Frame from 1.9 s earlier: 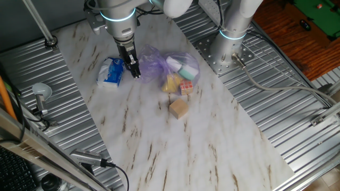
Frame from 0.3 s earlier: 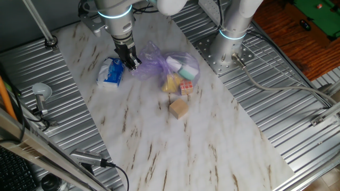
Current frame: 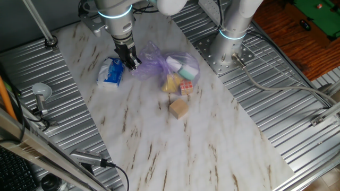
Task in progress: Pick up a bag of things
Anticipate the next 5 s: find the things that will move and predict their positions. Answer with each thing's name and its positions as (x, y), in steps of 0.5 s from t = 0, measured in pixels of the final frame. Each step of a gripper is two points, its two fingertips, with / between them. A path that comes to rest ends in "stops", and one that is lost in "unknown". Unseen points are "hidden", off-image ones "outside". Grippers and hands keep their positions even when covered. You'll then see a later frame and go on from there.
gripper: (131, 70)/(131, 70) (131, 70)/(131, 70) (131, 71)/(131, 70) (134, 73)/(127, 68) (133, 72)/(120, 63) (129, 71)/(114, 61) (129, 70)/(117, 61) (141, 73)/(127, 62) (150, 74)/(136, 63) (154, 75)/(141, 64) (154, 76)/(144, 68)

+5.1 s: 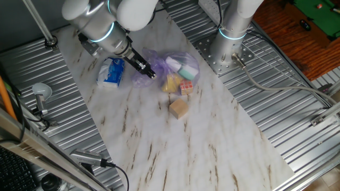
gripper: (154, 77)/(144, 68) (154, 77)/(144, 68) (155, 77)/(145, 69) (154, 74)/(145, 66) (155, 69)/(146, 60) (156, 69)/(146, 60) (155, 69)/(145, 60) (157, 70)/(146, 59) (168, 71)/(157, 60) (171, 74)/(159, 63) (170, 74)/(160, 65)

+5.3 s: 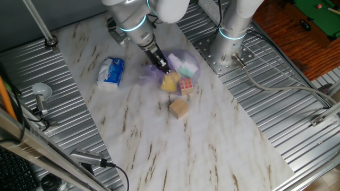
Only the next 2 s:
purple plastic bag of items: (173, 72) (171, 73) (164, 69) (156, 64) (151, 62)
gripper: (168, 74)/(162, 67) (162, 70)/(160, 69) (157, 66)/(157, 66) (157, 61)/(157, 61) (155, 51)/(155, 51)

